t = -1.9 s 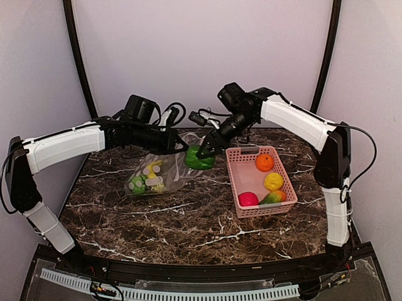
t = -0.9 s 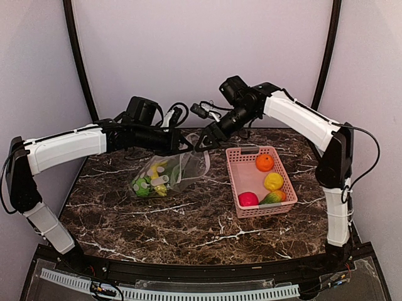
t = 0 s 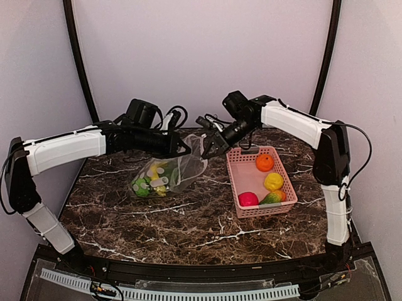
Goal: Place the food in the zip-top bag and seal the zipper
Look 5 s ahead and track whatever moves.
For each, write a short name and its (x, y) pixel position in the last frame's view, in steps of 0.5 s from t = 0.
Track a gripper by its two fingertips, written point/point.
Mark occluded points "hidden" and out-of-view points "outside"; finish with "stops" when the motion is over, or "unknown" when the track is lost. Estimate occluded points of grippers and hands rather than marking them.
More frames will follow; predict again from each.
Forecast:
clear zip-top bag: (172, 169) (184, 151) (177, 148) (177, 158) (179, 163) (180, 163) (179, 163) (178, 163) stops
green bell pepper: (171, 171) (190, 160) (182, 159) (181, 165) (182, 168) (182, 168) (182, 168) (182, 168) (182, 168) (182, 168) (180, 165)
small striped green watermelon: (142, 187) (177, 189) (167, 187) (160, 192) stops
yellow banana: (158, 178) (188, 176) (175, 174) (169, 176) stops
yellow lemon: (273, 182) (273, 182) (273, 182) (273, 182) (273, 182) (273, 182) (273, 182) (273, 182) (262, 155) (231, 110) (206, 115)
robot's left gripper: (190, 151)/(190, 151) (171, 119)/(171, 119) (158, 117)/(158, 117) (177, 129)/(177, 129) (183, 132)/(184, 132) (182, 134)/(183, 134) (181, 135)/(182, 135) (181, 136)/(181, 136) (181, 136)/(181, 136) (181, 136)/(181, 136) (179, 129)/(179, 129)
robot's right gripper: (203, 157)/(204, 157) (200, 126)/(200, 126) (195, 113)/(194, 114) (225, 115)/(226, 117) (263, 148)/(269, 145) (271, 173)/(277, 166) (272, 178)/(277, 169) (270, 181)/(273, 174) (260, 157)/(263, 152) (234, 101)/(235, 97) (206, 105)/(205, 101)

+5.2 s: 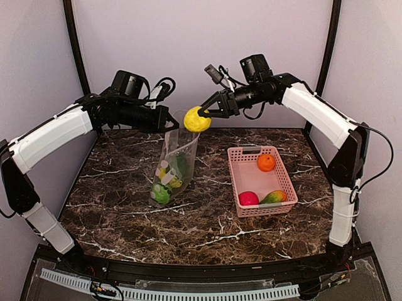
clear zip-top bag: (176, 160) (177, 160) (179, 162) (178, 156) (171, 137) (181, 160) (187, 159) stops
green bell pepper: (180, 164) (180, 164) (182, 166) (183, 161) (188, 144) (188, 159) (193, 161) stops
small striped green watermelon: (161, 194) (161, 194) (161, 194) (162, 190) (165, 167) stops
yellow banana: (169, 176) (169, 176) (169, 176) (170, 172) (174, 155) (176, 161) stops
yellow lemon: (197, 120) (190, 129) (184, 173) (183, 170) (181, 154) (189, 170) stops
red apple: (248, 200) (248, 200) (248, 200) (248, 200) (248, 200) (248, 200) (248, 200) (248, 200) (248, 200) (249, 197) (249, 182)
robot's left gripper: (178, 126)/(178, 126) (177, 126)/(177, 126) (179, 131)/(179, 131) (178, 133)/(178, 133) (153, 101)/(153, 101) (186, 154)/(187, 154) (192, 145)/(192, 145) (190, 146)/(190, 146) stops
robot's right gripper: (199, 114)/(199, 111) (187, 124)/(192, 119) (197, 120)/(203, 115) (198, 137)/(199, 137) (179, 110)/(180, 110) (204, 150)/(208, 149) (245, 168)/(249, 161) (250, 192)/(254, 182) (247, 198)/(252, 189) (246, 202)/(251, 196) (249, 184)/(254, 175)

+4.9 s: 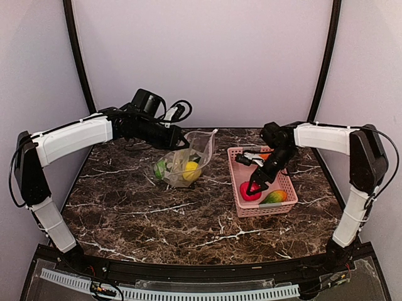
clear zip-top bag: (186, 159) (187, 159) (187, 156) (186, 156) (186, 157) (194, 157) (206, 164) (175, 140) (172, 159) stops
green bell pepper: (192, 161) (192, 160) (193, 156) (193, 157) (193, 157) (197, 161) (207, 181) (179, 143) (171, 158) stops
small striped green watermelon: (163, 169) (162, 169) (163, 171) (163, 171) (164, 171) (169, 176) (194, 195) (156, 164) (143, 171) stops
yellow banana: (178, 162) (178, 162) (177, 162) (177, 162) (177, 162) (183, 166) (208, 186) (170, 152) (158, 162) stops
yellow lemon: (192, 171) (190, 170) (190, 167) (190, 167) (189, 167) (194, 170) (221, 181) (180, 158) (166, 172) stops
red apple: (251, 191) (242, 145) (211, 135) (202, 148) (191, 167) (195, 171) (212, 173) (175, 155) (173, 170) stops
robot's left gripper: (188, 146)/(188, 146) (190, 143)/(190, 143) (197, 132)/(197, 132) (197, 132)/(197, 132) (197, 135)/(197, 135) (196, 127)/(196, 127) (191, 141)/(191, 141) (174, 112)/(174, 112) (178, 137)/(178, 137) stops
robot's right gripper: (248, 193)/(254, 186) (240, 149)/(244, 138) (212, 139)/(213, 128) (201, 151)/(204, 139) (193, 153)/(200, 137) (229, 114)/(238, 101) (259, 143)/(270, 134) (260, 152)/(269, 143) (263, 160)/(271, 151) (264, 164)/(273, 154) (262, 167)/(270, 155)

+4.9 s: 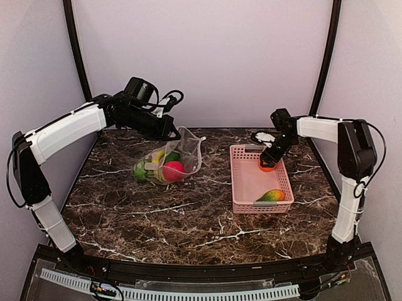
orange: (267, 163) (266, 162) (256, 159) (231, 143) (205, 142) (189, 155) (186, 160) (186, 159) (185, 158) (184, 160) (182, 159)
robot's left gripper: (179, 138)/(180, 138) (179, 139)/(180, 139) (180, 140)/(181, 140) (182, 139)/(183, 139) (183, 140)/(184, 140) (182, 137)/(182, 137) (182, 137)/(183, 137) (182, 137)/(183, 137) (182, 138)/(182, 138) (181, 139)/(182, 139) (174, 132)/(174, 132)
robot's right gripper: (262, 166)/(271, 154) (262, 166)/(269, 155) (260, 162)/(267, 150) (228, 145)/(232, 135) (198, 154)/(201, 141) (185, 161)/(192, 141) (192, 164)/(192, 145) (198, 176)/(194, 159) (198, 179)/(196, 171) (186, 149)/(186, 147) (192, 168)/(187, 150)

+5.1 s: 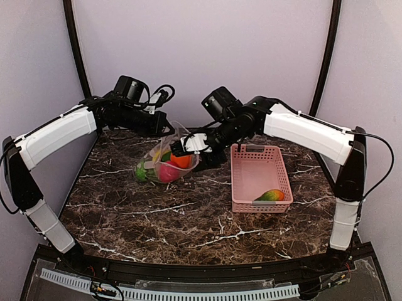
clear zip-top bag: (168, 157) (168, 157) (168, 157) (169, 158) (172, 164) (176, 161) stops
small striped green watermelon: (144, 172) (144, 172) (149, 180) stops
yellow banana: (158, 161) (158, 161) (161, 172) (162, 173) stops
red apple: (168, 172) (168, 172) (168, 165) (171, 169) (176, 177) (177, 177) (177, 178) stops
orange: (181, 158) (181, 158) (182, 149) (182, 152) (186, 157) (185, 157) (186, 158) stops
green and orange mango: (270, 197) (270, 197) (270, 197) (270, 197) (270, 197) (270, 197) (270, 197) (271, 197) (268, 198) (263, 190) (255, 173)
robot's left gripper: (174, 132)/(174, 132) (173, 132)/(174, 132) (170, 130)/(170, 130) (159, 113)/(160, 113) (173, 137)/(173, 137) (176, 134)/(177, 134) (177, 135)/(177, 134) (176, 138)/(177, 138) stops
robot's right gripper: (194, 172)/(188, 152) (190, 175)/(189, 170) (180, 147)/(179, 146) (176, 144)/(175, 144) (183, 161)/(178, 139) (237, 135)/(237, 112) (267, 174)/(267, 163) (275, 194)/(273, 183) (276, 202)/(274, 191) (273, 199)/(273, 190) (265, 175)/(265, 166)

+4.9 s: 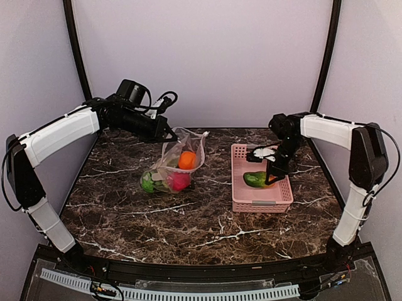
clear zip-top bag: (177, 163) (176, 163) (176, 163) (175, 162) (175, 162) (176, 162) (175, 162) (181, 164) (171, 157) (176, 164) (188, 161)
small striped green watermelon: (150, 182) (150, 182) (150, 182) (150, 182) (149, 181) (149, 181) (149, 181) (176, 199) (157, 189) (160, 196) (170, 195)
yellow banana: (164, 174) (164, 174) (164, 174) (163, 174) (162, 174) (162, 174) (162, 174) (185, 184) (168, 177) hidden hidden
yellow lemon: hidden hidden hidden hidden hidden hidden hidden (193, 172) (178, 172) (184, 181) (197, 181)
red apple: (179, 180) (179, 180) (178, 179) (177, 179) (176, 180) (176, 180) (175, 180) (175, 177) (157, 166) (163, 174) (174, 176)
orange: (187, 161) (187, 160) (187, 160) (187, 159) (187, 161) (187, 161) (186, 161) (193, 157) (185, 151) (191, 161) (205, 161)
green and orange mango: (259, 179) (235, 150) (209, 143) (183, 136) (189, 156) (192, 165) (191, 164) (185, 157) (175, 161) (183, 174) (194, 178)
robot's left gripper: (176, 139)/(176, 139) (176, 139)/(176, 139) (177, 138)/(177, 138) (177, 135)/(177, 135) (176, 135)/(177, 135) (176, 135)/(177, 135) (176, 135)/(176, 135) (172, 132)/(172, 132) (166, 120)/(166, 120) (178, 131)/(178, 131) (182, 131)/(182, 131)
robot's right gripper: (267, 183)/(268, 174) (243, 155)/(242, 145) (212, 155)/(213, 145) (194, 148)/(194, 136) (196, 148)/(195, 132) (203, 180)/(197, 161) (197, 177)/(196, 175) (179, 132)/(179, 131) (178, 139)/(178, 138) (177, 149)/(177, 129) (234, 105)/(234, 86)

